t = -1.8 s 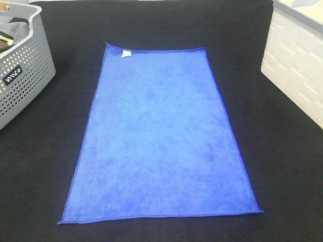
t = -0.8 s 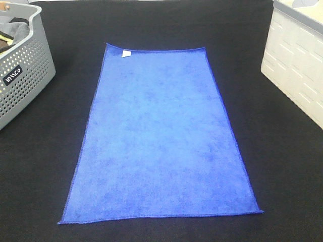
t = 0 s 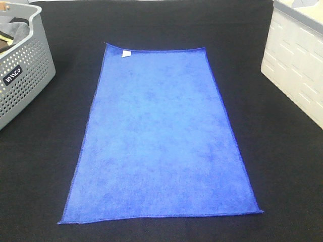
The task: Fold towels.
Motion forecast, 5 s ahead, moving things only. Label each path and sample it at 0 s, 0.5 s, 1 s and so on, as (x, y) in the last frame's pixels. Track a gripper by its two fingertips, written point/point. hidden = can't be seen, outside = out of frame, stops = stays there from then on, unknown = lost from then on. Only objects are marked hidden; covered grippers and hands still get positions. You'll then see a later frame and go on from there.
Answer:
blue towel: (159, 142) (159, 142) (159, 142) (159, 142) (159, 142) (159, 142) (159, 142) (159, 142) (160, 142) (159, 145) (155, 152)
left gripper: outside outside outside outside outside outside (47, 176)/(16, 189) (78, 191)/(46, 203) (93, 184)/(67, 198) (92, 188)/(72, 199) (72, 204)/(59, 212)
right gripper: outside outside outside outside outside (290, 155)/(319, 170) (259, 159)/(303, 175) (243, 168)/(281, 185) (231, 175)/(263, 190) (225, 182)/(250, 193) (234, 198)/(250, 205)

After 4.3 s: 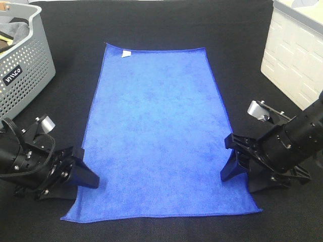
blue towel: (160, 142) (156, 149) (153, 157) (150, 158) (151, 136) (152, 114) (153, 96) (154, 88) stops
left gripper: (98, 183)/(77, 195) (78, 199)/(63, 208) (58, 215)/(50, 221) (46, 216)/(43, 219) (66, 159)/(63, 162) (85, 102)/(83, 104) (101, 57)/(99, 59) (108, 46)/(105, 48) (111, 52)/(87, 55) (117, 65)/(90, 69) (119, 79)/(93, 85)
right gripper: (222, 177)/(249, 189) (231, 192)/(250, 201) (240, 208)/(250, 213) (244, 209)/(248, 212) (230, 155)/(234, 157) (216, 100)/(219, 102) (206, 59)/(209, 61) (206, 58)/(209, 59) (200, 58)/(216, 62) (198, 67)/(221, 73) (199, 82)/(228, 90)

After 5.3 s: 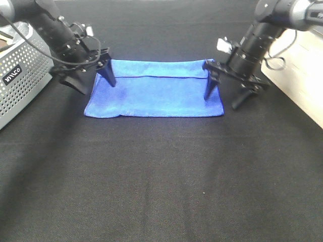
blue towel: (156, 90) (156, 90) (156, 90) (156, 90) (156, 90) (153, 92) (150, 105) (147, 119) (144, 107) stops
left gripper: (114, 85)/(86, 94) (93, 97)/(62, 105) (100, 99)/(73, 109) (110, 102)/(85, 111) (108, 105)/(86, 112) (96, 116)/(91, 117) (82, 126)/(78, 127) (69, 135)/(65, 137) (72, 100)/(69, 102) (80, 96)/(72, 99) (93, 101)/(65, 107)
right gripper: (206, 99)/(234, 108) (210, 97)/(239, 106) (209, 93)/(238, 101) (205, 95)/(232, 103) (202, 106)/(222, 109) (210, 108)/(214, 108) (218, 117)/(222, 117) (226, 125)/(230, 126) (217, 100)/(221, 100) (209, 93)/(216, 95) (198, 94)/(225, 104)

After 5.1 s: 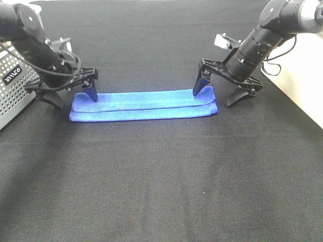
blue towel: (145, 105) (145, 106) (136, 102) (126, 98) (140, 100) (149, 103) stops
left gripper: (96, 100)/(62, 108) (92, 107)/(75, 110) (91, 86)/(80, 87) (91, 62)/(85, 63) (144, 63)/(127, 70) (185, 64)/(154, 77) (123, 46)/(93, 55) (106, 53)/(75, 59) (87, 42)/(53, 44) (68, 31)/(31, 30) (57, 24)/(18, 21)
right gripper: (194, 94)/(228, 106) (194, 94)/(228, 106) (195, 88)/(230, 100) (195, 81)/(231, 94) (201, 78)/(238, 90) (202, 75)/(240, 87) (143, 53)/(176, 77) (127, 77)/(158, 99) (156, 63)/(192, 81) (184, 50)/(226, 63) (201, 41)/(246, 52)

